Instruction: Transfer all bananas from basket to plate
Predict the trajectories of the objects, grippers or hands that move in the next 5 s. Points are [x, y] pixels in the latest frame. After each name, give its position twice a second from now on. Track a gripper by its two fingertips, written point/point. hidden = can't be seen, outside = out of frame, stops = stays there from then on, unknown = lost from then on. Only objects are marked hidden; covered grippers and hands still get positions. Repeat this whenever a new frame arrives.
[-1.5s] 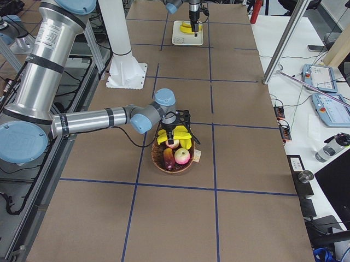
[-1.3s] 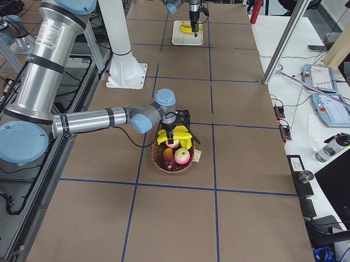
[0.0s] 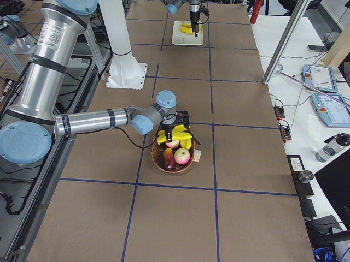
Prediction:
yellow banana: [175, 136] [175, 134] [176, 131] [176, 128] [194, 98] [199, 75] [190, 60] [184, 49] stops
robot's left gripper: [193, 32]/[196, 37] [193, 32]/[196, 37] [193, 32]/[196, 37] [193, 32]/[196, 37] [193, 34]/[196, 38] [193, 39]/[197, 41] [193, 44]/[197, 41] [187, 49]/[191, 45] [182, 53]/[185, 49] [183, 53]/[184, 52] [185, 53]/[186, 52]
robot's right gripper: [168, 133]/[169, 141] [168, 135]/[169, 140] [165, 134]/[166, 140] [168, 128]/[169, 134] [186, 95]/[186, 102] [190, 67]/[190, 73] [181, 50]/[181, 56] [175, 47]/[175, 52] [174, 46]/[174, 51] [174, 45]/[174, 52] [174, 39]/[174, 53]

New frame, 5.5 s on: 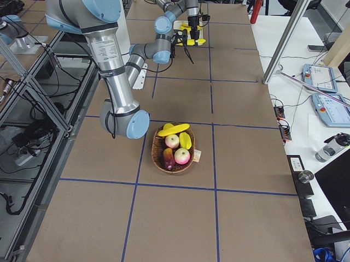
yellow banana: [192, 42] [192, 37] [192, 32] [191, 32] [191, 34] stops
robot's left gripper: [195, 46]/[196, 46] [196, 35]/[197, 36] [195, 32]/[196, 34] [194, 29]/[196, 34] [193, 28]/[196, 34] [192, 28]/[195, 33] [192, 30]/[195, 34] [191, 34]/[194, 38] stops
robot's right gripper: [174, 41]/[174, 55] [175, 44]/[175, 58] [176, 47]/[176, 61] [177, 49]/[176, 63] [181, 64]/[179, 78] [176, 88]/[174, 101] [175, 107]/[175, 121] [176, 116]/[177, 131] [174, 120]/[175, 134] [171, 121]/[172, 135] [169, 125]/[170, 132]

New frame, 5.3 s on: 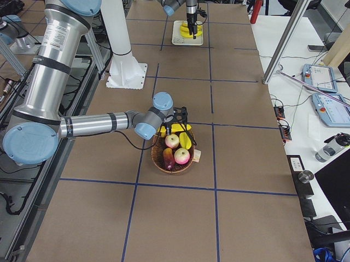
yellow banana: [175, 128] [181, 108] [187, 87] [193, 67] [189, 58] [185, 52] [184, 52] [184, 52] [184, 52] [188, 48] [192, 41]
robot's left gripper: [191, 35]/[194, 39] [191, 36]/[195, 39] [190, 41]/[195, 43] [190, 45]/[194, 44] [189, 50]/[194, 49] [189, 53]/[194, 52] [187, 54]/[191, 53] [186, 54]/[189, 53] [186, 55]/[188, 55] [188, 53]/[189, 53] [197, 42]/[198, 43]
robot's right gripper: [169, 126]/[170, 131] [176, 116]/[176, 122] [188, 87]/[188, 93] [185, 65]/[185, 71] [177, 55]/[177, 60] [176, 51]/[176, 56] [176, 50]/[176, 56] [176, 51]/[176, 56] [175, 48]/[176, 57] [174, 44]/[175, 57] [175, 44]/[175, 57]

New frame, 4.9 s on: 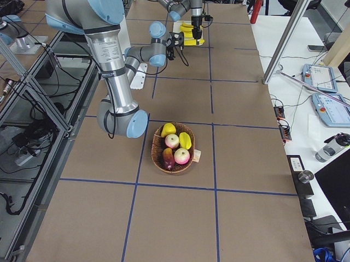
robot's left gripper: [196, 44]/[197, 45] [194, 35]/[195, 36] [192, 35]/[193, 37] [191, 33]/[193, 37] [195, 24]/[196, 28] [202, 6]/[201, 11] outside outside stops
robot's right gripper: [174, 43]/[174, 57] [177, 46]/[176, 60] [178, 47]/[177, 61] [184, 51]/[183, 65] [196, 70]/[197, 82] [209, 102]/[214, 116] [216, 149]/[224, 167] [208, 169]/[214, 189] [199, 176]/[203, 197] [204, 167]/[204, 188] [204, 164]/[204, 184]

